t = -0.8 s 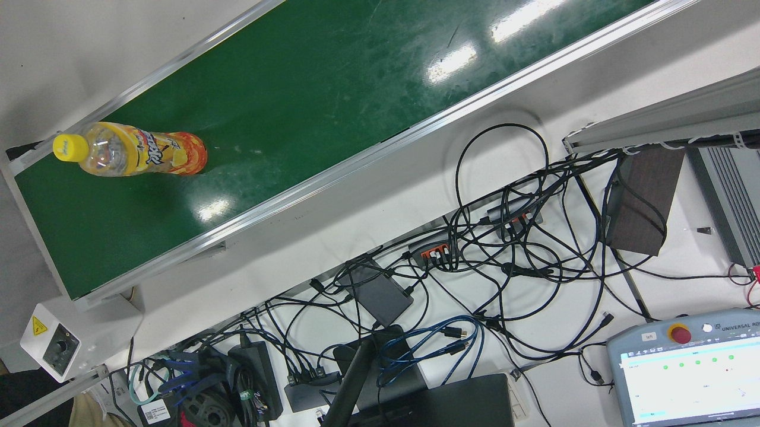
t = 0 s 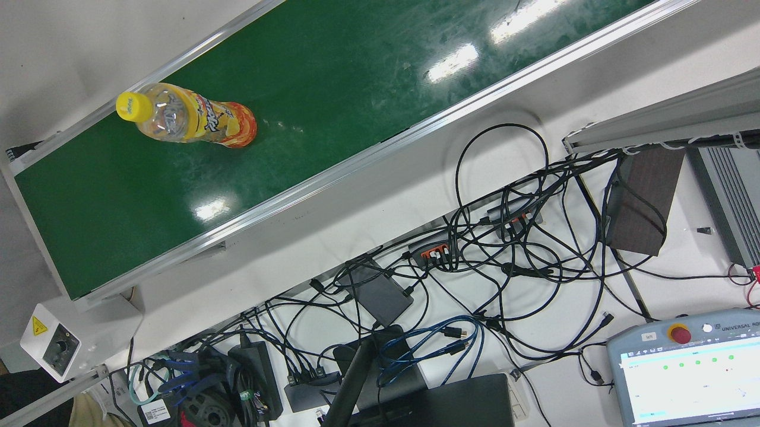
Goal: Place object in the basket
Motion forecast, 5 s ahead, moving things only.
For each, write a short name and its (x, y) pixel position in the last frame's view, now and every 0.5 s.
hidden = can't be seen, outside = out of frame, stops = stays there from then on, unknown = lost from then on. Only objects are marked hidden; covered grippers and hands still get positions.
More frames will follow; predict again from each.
plastic bottle with yellow cap: (189, 117) (229, 93) (270, 68) (310, 43) (359, 28) (409, 14) (458, 0) hidden hidden hidden hidden

